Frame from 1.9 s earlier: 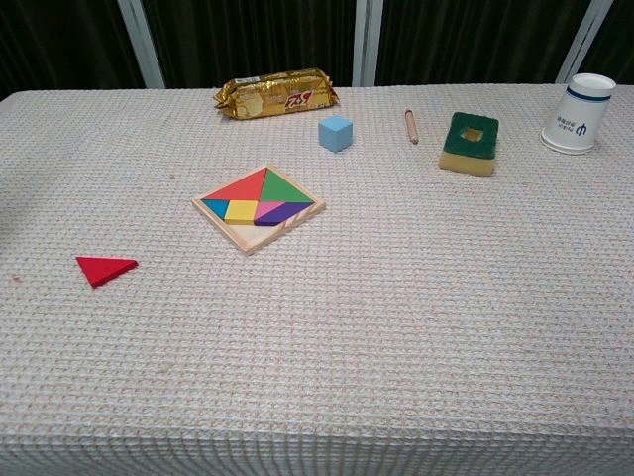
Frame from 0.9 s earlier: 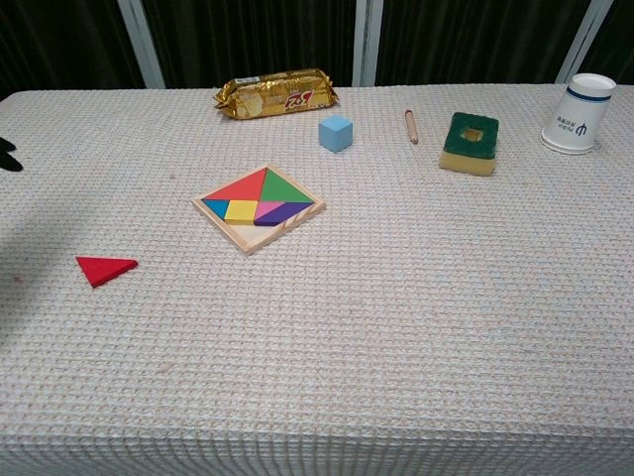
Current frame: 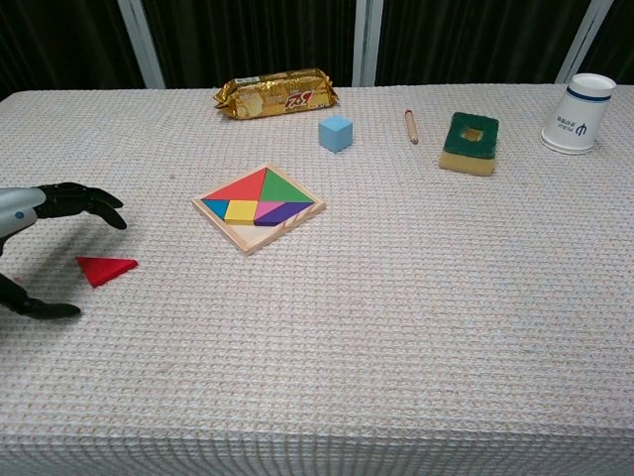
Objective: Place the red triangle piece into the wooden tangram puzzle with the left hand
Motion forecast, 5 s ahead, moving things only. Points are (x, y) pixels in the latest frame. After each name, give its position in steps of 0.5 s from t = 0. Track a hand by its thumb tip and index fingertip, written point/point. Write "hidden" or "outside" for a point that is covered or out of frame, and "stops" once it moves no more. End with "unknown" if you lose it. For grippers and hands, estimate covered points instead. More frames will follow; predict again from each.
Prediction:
red triangle piece: (103, 269) (103, 269) (103, 269) (103, 268) (104, 266) (107, 261) (151, 217) (205, 210) (232, 217) (236, 218) (250, 221)
left robot hand: (80, 311)/(125, 228) (88, 297)/(121, 231) (97, 293)/(125, 238) (103, 290)/(124, 247) (102, 288)/(112, 255) (106, 285)/(114, 250) (151, 241)/(159, 206) (205, 233)/(212, 201) (233, 239)/(237, 208) (240, 237)/(239, 208) (254, 241)/(250, 212)

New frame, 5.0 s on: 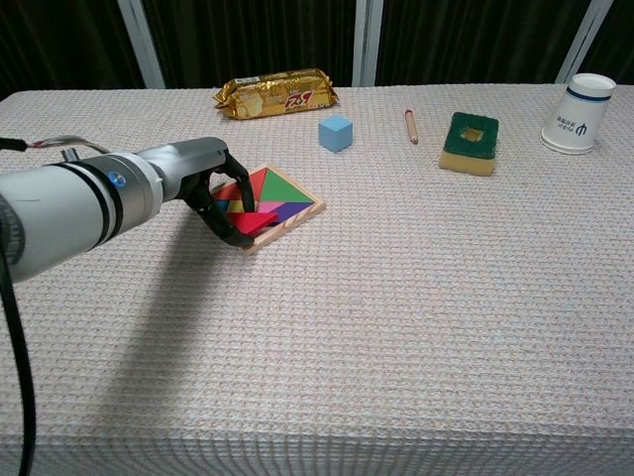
left robot hand: (254, 241)/(250, 212) (254, 236)/(249, 207) (256, 240)/(251, 211) (262, 244)/(258, 214) (262, 242)/(264, 214) (275, 232)/(280, 193) (285, 228)/(289, 183) (285, 227)/(289, 181) (275, 225)/(276, 180) (267, 210)/(270, 164) (197, 202)/(211, 136)

